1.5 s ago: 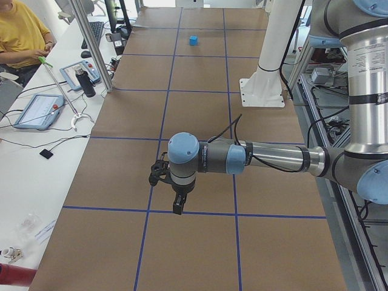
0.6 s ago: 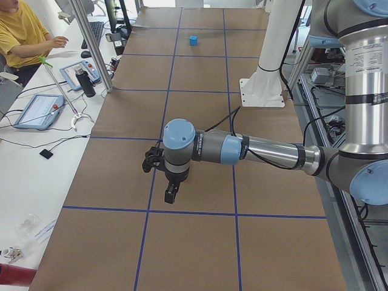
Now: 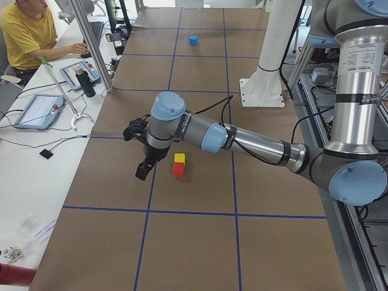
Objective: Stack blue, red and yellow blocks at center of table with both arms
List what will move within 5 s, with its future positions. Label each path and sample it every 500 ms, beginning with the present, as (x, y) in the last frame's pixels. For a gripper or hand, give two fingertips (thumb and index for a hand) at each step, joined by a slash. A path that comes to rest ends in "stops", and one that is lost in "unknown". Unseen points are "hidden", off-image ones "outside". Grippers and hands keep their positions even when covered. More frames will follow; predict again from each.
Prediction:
blue block: (193, 41) (193, 41) (193, 41) (193, 41) (193, 41) (193, 41) (193, 40) (189, 46) (179, 63) (177, 74) (179, 84)
robot's left gripper: (144, 179)/(158, 162) (137, 174)/(152, 158) (136, 173)/(152, 157) (136, 172)/(152, 157) (136, 172)/(152, 157) (136, 172)/(152, 156) (136, 171)/(152, 156) (137, 173)/(152, 157) (137, 174)/(152, 158) (138, 177)/(153, 161) (138, 179)/(153, 163)
robot's right gripper: outside (188, 1)/outside (188, 13)/(188, 8) (190, 28)/(192, 22) (193, 39)/(196, 33) (193, 43)/(196, 37) (194, 44)/(195, 40) (189, 48)/(190, 44) (181, 64)/(181, 60) (177, 84)/(178, 80) (180, 91)/(181, 87)

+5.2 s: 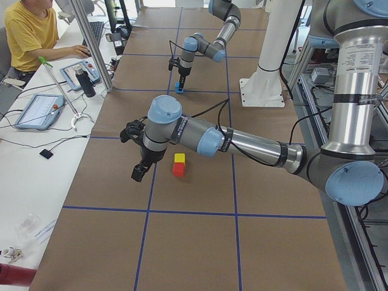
hand on the left: (85, 47)/(90, 53) (85, 47)/(90, 53) (90, 37)/(95, 40) (95, 24)/(100, 25) (96, 24)/(101, 25) (89, 37)/(94, 42) (84, 45)/(90, 52) (84, 46)/(90, 52) (84, 46)/(90, 52) (61, 41)/(66, 44) (48, 42)/(52, 45)
robot's left gripper: (138, 179)/(153, 163) (138, 179)/(153, 163) (137, 170)/(153, 156) (153, 159)/(165, 146) (163, 160)/(171, 145) (165, 156)/(177, 146) (165, 154)/(181, 152) (170, 156)/(186, 156) (171, 156)/(187, 156) stops
robot's right gripper: (181, 92)/(182, 87) (176, 88)/(178, 79) (159, 61)/(161, 54) (159, 34)/(159, 28) (164, 24)/(162, 19) (165, 23)/(162, 18) stops

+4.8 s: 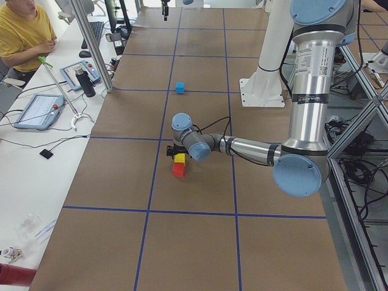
red block: (178, 170) (178, 170) (178, 169) (177, 168) (175, 165) (164, 151) (152, 138) (158, 113) (169, 92) (177, 78) (178, 78)
hand on the left: (51, 41)/(55, 44) (41, 43)/(46, 48) (33, 44)/(38, 48) (27, 40)/(32, 43) (22, 37)/(27, 39) (23, 37)/(28, 39) (23, 36)/(29, 39) (31, 35)/(36, 38) (36, 34)/(41, 38) stops
hand on the right: (53, 41)/(53, 45) (48, 46)/(47, 51) (42, 47)/(40, 53) (35, 41)/(34, 46) (29, 36)/(28, 41) (29, 36)/(28, 40) (30, 36)/(29, 40) (33, 35)/(32, 41) (35, 35)/(32, 42) (35, 36)/(30, 42) (34, 36)/(28, 42)
robot's left gripper: (174, 158)/(190, 157) (169, 162)/(186, 163) (167, 169)/(184, 170) (169, 171)/(182, 172) (169, 169)/(180, 170) (151, 170)/(162, 168) (144, 150)/(152, 143) (159, 117)/(161, 109) (177, 92)/(177, 86) (181, 80)/(180, 75) (180, 80)/(180, 75)
robot's right gripper: (166, 22)/(164, 17) (166, 22)/(164, 17) (166, 22)/(164, 17) (166, 22)/(164, 17) (166, 22)/(164, 17) (166, 22)/(164, 17) (166, 22)/(164, 17) (166, 22)/(165, 17) (166, 22)/(164, 17) (167, 21)/(166, 16) (175, 16)/(174, 11)

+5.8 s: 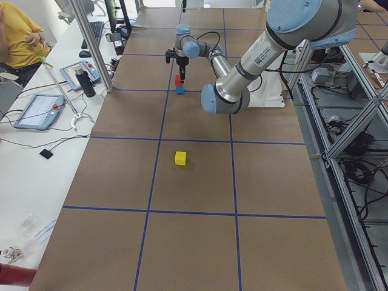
hand on the left: (34, 34)/(39, 37) (34, 34)/(39, 37) (34, 34)/(39, 37) (32, 34)/(37, 37) (27, 35)/(33, 37) stops
robot's left gripper: (182, 84)/(182, 79) (182, 84)/(183, 80) (182, 85)/(182, 80) (182, 85)/(183, 77) (175, 90)/(178, 81) (173, 110)/(179, 101) (181, 135)/(188, 124) (187, 153)/(192, 140) (182, 158)/(186, 145) (178, 160)/(182, 147) (176, 165)/(180, 152)

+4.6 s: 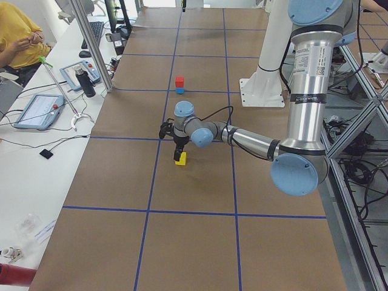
yellow block: (180, 158) (180, 158) (180, 149) (179, 139) (179, 99) (178, 86) (177, 78) (177, 74) stops
robot's left gripper: (177, 161)/(182, 148) (175, 165)/(180, 152) (176, 164)/(179, 155) (176, 142)/(179, 135) (174, 103)/(176, 97) (177, 81)/(178, 76) (175, 77)/(175, 72) (175, 77)/(176, 72) stops

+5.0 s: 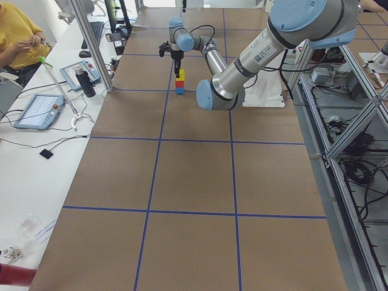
robot's left gripper: (178, 79)/(179, 74) (178, 79)/(179, 74) (178, 79)/(179, 74) (178, 79)/(179, 73) (175, 76)/(177, 67) (165, 95)/(172, 86) (151, 143)/(162, 130) (152, 200)/(163, 182) (163, 219)/(171, 198) stops
robot's right gripper: (185, 14)/(184, 8) (185, 14)/(184, 8) (185, 14)/(184, 8) (185, 14)/(184, 8) (185, 14)/(184, 8) (188, 15)/(188, 9) (191, 14)/(191, 9) (189, 7)/(190, 2) (187, 5)/outside stops

